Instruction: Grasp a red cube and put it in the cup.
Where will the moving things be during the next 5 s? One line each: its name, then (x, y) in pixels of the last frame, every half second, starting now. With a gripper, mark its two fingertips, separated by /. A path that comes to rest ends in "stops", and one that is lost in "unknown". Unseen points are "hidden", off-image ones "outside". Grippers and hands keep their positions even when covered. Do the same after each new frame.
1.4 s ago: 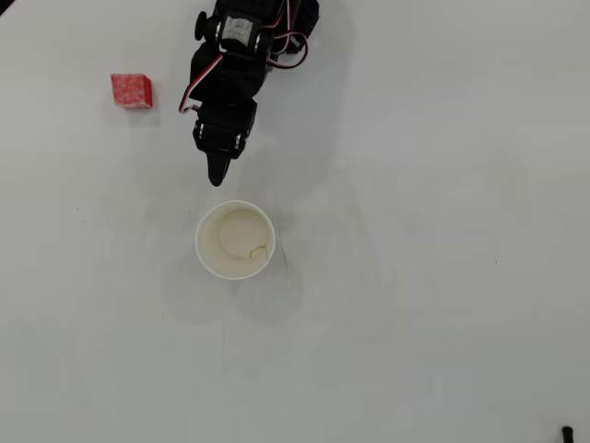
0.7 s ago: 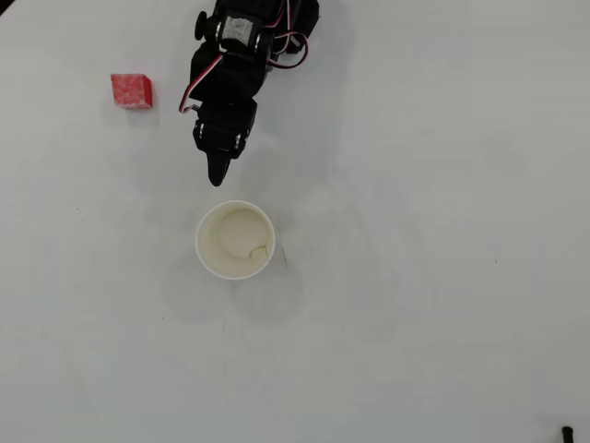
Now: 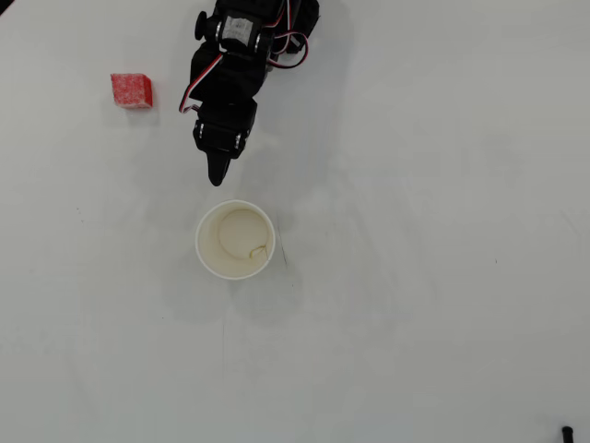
black robot gripper: (216, 183)/(217, 185) (187, 177)/(191, 180) (158, 171)/(165, 175) (135, 162)/(144, 167) (132, 143)/(142, 151) (129, 124)/(140, 134) (127, 109)/(139, 129) (125, 101)/(139, 144) (116, 94)/(118, 146) (121, 86)/(127, 138) (124, 82)/(134, 134)

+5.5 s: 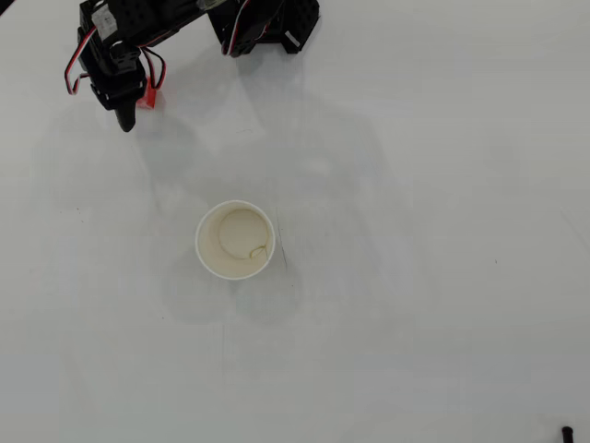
red cube: (137, 91) (140, 92) (144, 93) (146, 91) (145, 89) (141, 95) (129, 131) (122, 170) (123, 211) (140, 231) (167, 234)
black robot gripper: (119, 80)/(127, 130) (124, 79)/(138, 126) (128, 78)/(150, 121) (132, 77)/(164, 116) (133, 77)/(167, 109) (130, 84)/(156, 102) (123, 116)/(148, 137) (119, 150)/(143, 176) (121, 188)/(145, 218) (137, 206)/(162, 238) (161, 209)/(189, 239)

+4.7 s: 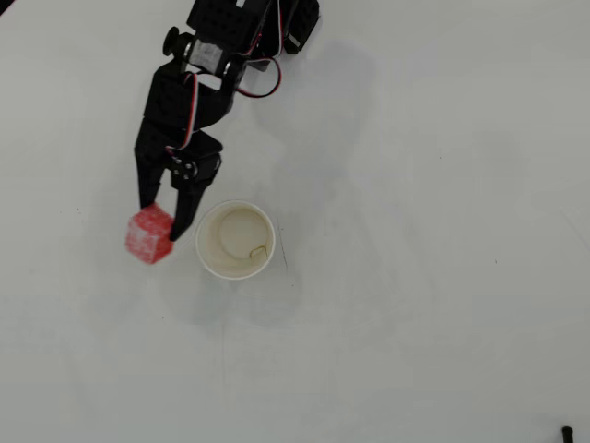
red cube: (150, 234) (178, 234) (206, 234) (234, 234) (232, 235) (237, 231) (248, 233) stops
black robot gripper: (147, 209)/(172, 240) (171, 210)/(200, 238) (196, 211)/(228, 237) (221, 212)/(256, 235) (219, 213)/(254, 236) (216, 223)/(269, 238) (199, 218)/(221, 235) (190, 194)/(188, 199) (208, 180)/(207, 181) (222, 182)/(221, 185) (231, 184)/(231, 187)

